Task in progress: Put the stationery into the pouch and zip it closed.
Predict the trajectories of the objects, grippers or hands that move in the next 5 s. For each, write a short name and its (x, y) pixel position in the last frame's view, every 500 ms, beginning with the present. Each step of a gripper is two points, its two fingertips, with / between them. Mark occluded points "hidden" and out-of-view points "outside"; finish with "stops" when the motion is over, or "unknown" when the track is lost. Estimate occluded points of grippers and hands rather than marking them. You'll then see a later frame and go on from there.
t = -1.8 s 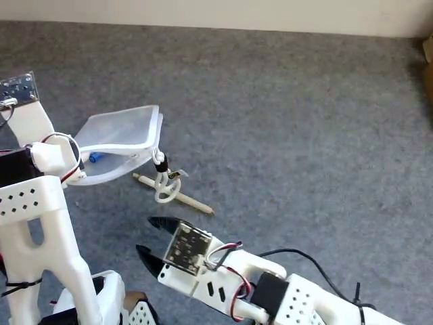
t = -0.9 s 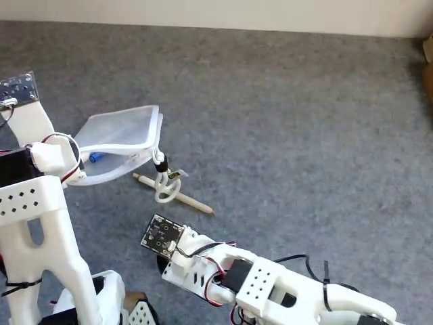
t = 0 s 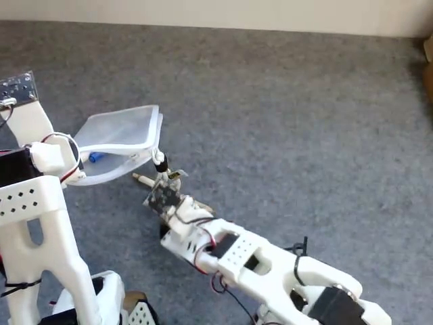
cream pen: (174, 194) (174, 194) (176, 190) (173, 194) (186, 203) (208, 216) (229, 223) stops
right gripper: (173, 234)/(191, 213) (183, 217)/(201, 197) (190, 208)/(202, 194) (190, 208)/(198, 199) (202, 218)/(209, 210) (220, 232)/(227, 225) (237, 239)/(246, 231) (231, 235)/(244, 222) (216, 222)/(231, 209) (207, 210)/(222, 197) (205, 203)/(219, 191)

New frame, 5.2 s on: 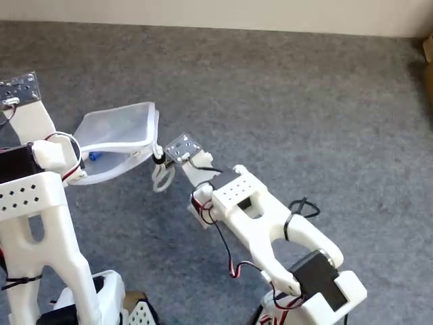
translucent zipper pouch: (114, 142) (114, 142) (114, 142) (114, 142) (114, 142) (114, 142) (114, 142) (119, 141) (121, 142) (128, 145) (137, 150)
cream pen: (228, 223) (229, 222) (232, 224) (234, 229) (235, 235) (238, 241) (244, 252) (229, 223) (226, 215) (225, 214) (218, 207)
blue-capped pen: (112, 145) (112, 145) (112, 145) (112, 145) (112, 146) (112, 146) (112, 146) (119, 144) (120, 144) (126, 147) (135, 150)
left gripper: (80, 160)/(83, 152) (80, 160)/(83, 152) (80, 160)/(83, 152) (80, 161)/(83, 153) (80, 162)/(83, 154) (80, 162)/(83, 154) (80, 162)/(83, 154) (87, 158)/(89, 150) (89, 158)/(91, 150) (95, 159)/(97, 151) (102, 160)/(103, 152)
right gripper: (206, 202)/(219, 190) (207, 199)/(218, 190) (212, 200)/(220, 193) (213, 205)/(221, 199) (214, 209)/(222, 203) (217, 214)/(225, 208) (221, 223)/(229, 217) (206, 196)/(214, 189) (203, 189)/(211, 183) (203, 192)/(212, 185) (199, 189)/(209, 182)

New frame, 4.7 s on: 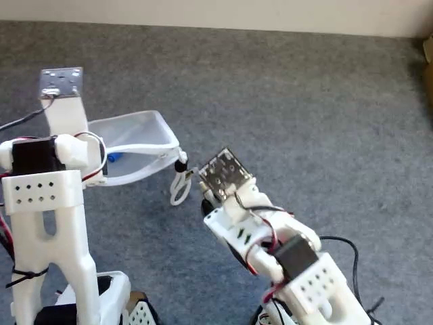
translucent zipper pouch: (132, 148) (140, 152) (148, 157) (152, 159) stops
cream pen: (225, 215) (214, 202) (203, 190) (186, 180) (166, 171) (153, 167) (154, 167) (156, 165) (158, 171) (159, 176) (162, 173)
blue-capped pen: (130, 148) (139, 152) (148, 156) (152, 157) stops
left gripper: (99, 160)/(101, 152) (104, 161)/(105, 153) (108, 162)/(109, 154) (110, 162)/(110, 154) stops
right gripper: (204, 194)/(213, 187) (195, 186)/(207, 179) (187, 179)/(201, 171) (173, 169)/(189, 158) (154, 158)/(174, 143) (134, 158)/(147, 146) (136, 168)/(146, 156) (140, 166)/(150, 154) (139, 178)/(151, 154) (139, 190)/(153, 153) (144, 189)/(156, 157)

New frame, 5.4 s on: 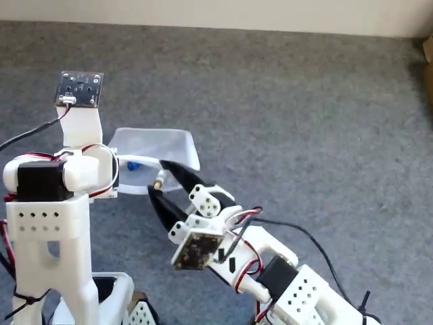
translucent zipper pouch: (153, 161) (152, 162) (152, 163) (152, 165) (152, 164) (152, 164) (152, 164) (153, 164) (156, 160) (172, 152) (211, 152)
cream pen: (165, 169) (162, 167) (158, 164) (155, 161) (155, 161) (155, 161) (155, 161) (157, 162) (159, 159) (173, 151) (210, 152)
blue-capped pen: (153, 158) (152, 159) (151, 159) (150, 159) (150, 158) (150, 158) (150, 157) (149, 154) (152, 148) (167, 143) (201, 150)
green and white glue stick: hidden hidden hidden hidden hidden (147, 142) (148, 141) (149, 139) (153, 131) hidden (225, 129)
left gripper: (111, 165)/(112, 157) (110, 167)/(111, 159) (110, 169)/(111, 161) (110, 171)/(110, 162) (110, 171)/(111, 162) (110, 171)/(111, 162) (111, 170)/(112, 162) (113, 168)/(113, 160) (113, 161)/(113, 151) (161, 158)/(137, 146) (218, 171)/(167, 154)
right gripper: (149, 186)/(160, 161) (164, 189)/(178, 165) (180, 191)/(196, 170) (195, 194)/(214, 174) (191, 195)/(208, 178) (188, 193)/(201, 175) (189, 197)/(198, 184) (193, 207)/(202, 196) (186, 220)/(194, 210) (181, 229)/(190, 219) (180, 231)/(190, 220)

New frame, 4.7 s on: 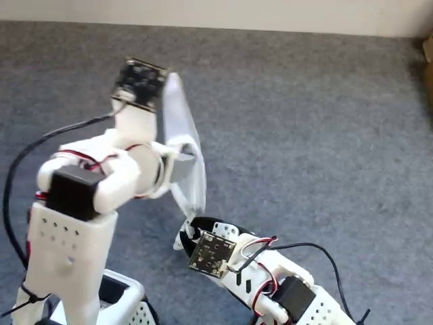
translucent zipper pouch: (181, 148) (230, 154) (223, 176) (240, 167) (264, 152) (266, 153) (269, 154) (269, 154) (268, 146) (265, 144) (262, 143)
cream pen: (181, 148) (230, 154) (232, 167) (245, 160) (260, 153) (263, 154) (265, 155) (267, 156) (265, 148) (261, 147) (257, 147)
blue-capped pen: (176, 141) (219, 156) (216, 171) (227, 162) (248, 154) (250, 155) (252, 156) (254, 156) (257, 147) (256, 146) (254, 144)
green and white glue stick: hidden (225, 129) (229, 142) (233, 138) (239, 137) hidden hidden hidden hidden hidden hidden
left gripper: (193, 158)/(152, 146) (235, 180)/(177, 159) (216, 161)/(159, 146) (202, 160)/(147, 144) (211, 183)/(162, 159) (229, 190)/(184, 160) (247, 196)/(206, 161) (249, 191)/(218, 166) (238, 179)/(229, 171) (231, 177)/(223, 169) (225, 174)/(218, 167)
right gripper: (181, 230)/(190, 219) (180, 232)/(189, 221) (183, 237)/(192, 226) (212, 214)/(221, 204) (246, 186)/(258, 177) (249, 189)/(261, 180) (253, 191)/(265, 183) (254, 193)/(267, 185) (252, 193)/(265, 185) (274, 178)/(284, 173) (296, 163)/(303, 161)

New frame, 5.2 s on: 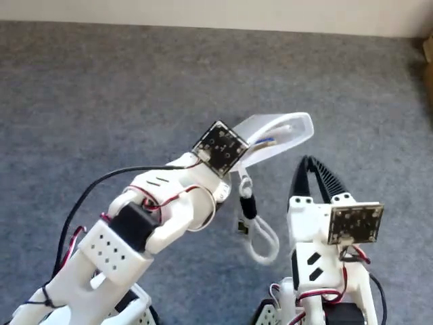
translucent zipper pouch: (260, 142) (258, 140) (257, 140) (259, 144) (264, 154) (268, 160) (269, 171) (269, 184) (271, 191) (272, 195) (272, 195)
cream pen: (256, 147) (254, 145) (253, 145) (255, 148) (262, 155) (266, 160) (269, 170) (271, 183) (272, 190) (273, 194) (273, 195)
blue-capped pen: (254, 144) (252, 143) (252, 142) (253, 145) (259, 152) (263, 157) (263, 170) (263, 185) (261, 191) (260, 194) (260, 195)
green and white glue stick: hidden hidden hidden hidden hidden hidden hidden (252, 152) (250, 165) (248, 177) (248, 177)
left gripper: (222, 173)/(216, 167) (219, 173)/(213, 167) (218, 173)/(212, 167) (220, 175)/(213, 168) (225, 180)/(215, 171) (240, 193)/(212, 167) (248, 203)/(215, 169) (255, 213)/(221, 174) (251, 219)/(224, 179) (246, 223)/(227, 186) (241, 219)/(230, 198)
right gripper: (304, 156)/(311, 156) (250, 196)/(278, 179) (227, 188)/(250, 170) (230, 182)/(245, 175) (235, 190)/(248, 188) (241, 201)/(253, 197) (241, 215)/(255, 209) (240, 230)/(255, 223) (238, 237)/(253, 229) (237, 240)/(252, 233) (241, 241)/(255, 234)

